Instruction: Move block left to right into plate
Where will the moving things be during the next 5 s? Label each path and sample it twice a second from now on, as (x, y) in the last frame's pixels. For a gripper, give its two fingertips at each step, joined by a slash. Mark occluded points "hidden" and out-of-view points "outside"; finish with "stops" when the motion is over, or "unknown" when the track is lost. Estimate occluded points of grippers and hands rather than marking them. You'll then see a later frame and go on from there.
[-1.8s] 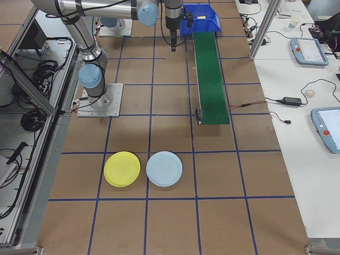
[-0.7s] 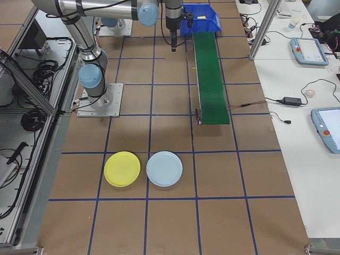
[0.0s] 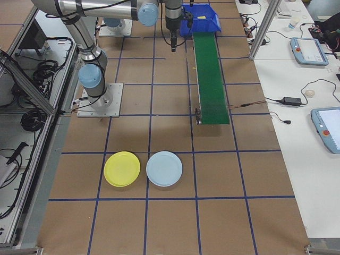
purple block: hidden hidden hidden hidden (196, 6) (199, 12) (203, 19) (203, 27) (203, 34) (203, 38) hidden
robot's left gripper: outside/(192, 6) (192, 8)/(192, 15) (191, 16)/(191, 22) (190, 23)/(190, 25) (195, 12)/(195, 14) (202, 6)/(203, 9) (206, 21)/(206, 24) (204, 27)/(204, 34) (207, 23)/(208, 30) (212, 10)/(214, 16) (208, 10)/(211, 16)
robot's right gripper: (173, 41)/(174, 52) (173, 42)/(174, 52) (173, 42)/(174, 52) (173, 42)/(174, 52) (173, 42)/(174, 52) (173, 42)/(174, 52) (173, 42)/(174, 52) (173, 42)/(174, 52) (181, 42)/(182, 53) (198, 39)/(197, 51) (210, 43)/(208, 56)

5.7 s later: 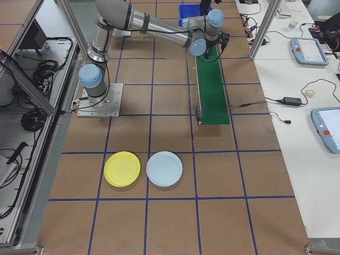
purple block: hidden (205, 52) (205, 54) (206, 57) (207, 60) (201, 82) (192, 111) (184, 140) (169, 158) (166, 161) (166, 161)
yellow block: hidden hidden hidden hidden (199, 10) (200, 15) (202, 22) (204, 29) (204, 33) hidden hidden
robot's left gripper: (204, 19)/(207, 23) (203, 21)/(204, 24) (202, 11)/(203, 14) (197, 1)/(198, 4) (199, 8)/(200, 11) (204, 19)/(203, 22) (205, 25)/(205, 28) (206, 28)/(206, 32) (205, 28)/(205, 35) (204, 17)/(204, 24) outside
robot's right gripper: (211, 46)/(207, 58) (208, 47)/(204, 59) (208, 47)/(204, 59) (209, 47)/(206, 59) (208, 56)/(207, 62) (211, 63)/(211, 68) (210, 92)/(214, 96) (189, 133)/(194, 139) (162, 153)/(171, 167) (161, 154)/(169, 169) (185, 122)/(192, 136)

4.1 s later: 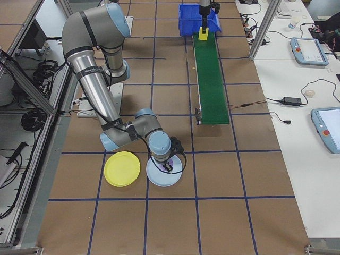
yellow block: (203, 33) hidden hidden hidden hidden (206, 52) (206, 54) (206, 57) (206, 60) (207, 63) (208, 67)
robot's left gripper: (205, 28)/(205, 35) (202, 11)/(202, 18) outside outside outside outside outside outside outside stops
robot's right gripper: (159, 155)/(169, 169) (165, 150)/(172, 165) (190, 113)/(196, 127) (202, 81)/(205, 94) (211, 63)/(210, 76) (213, 60)/(211, 72) (212, 55)/(209, 67) (212, 55)/(209, 68) (212, 55)/(209, 68) (212, 55)/(209, 68) (210, 60)/(208, 69)

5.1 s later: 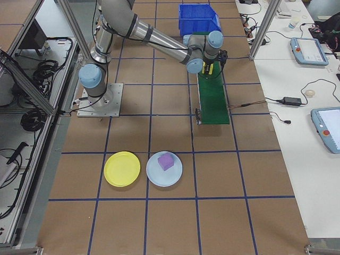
yellow block: (208, 67) (199, 82) (190, 96) (170, 121) (146, 151) (136, 162) (130, 167) stops
robot's right gripper: (208, 63)/(207, 70) (206, 72)/(208, 78) (189, 94)/(193, 101) (167, 126)/(170, 134) (141, 151)/(144, 161) (131, 155)/(135, 172) (133, 155)/(135, 172) (170, 123)/(174, 137) (189, 74)/(192, 86) (185, 43)/(186, 54) (178, 40)/(180, 50)

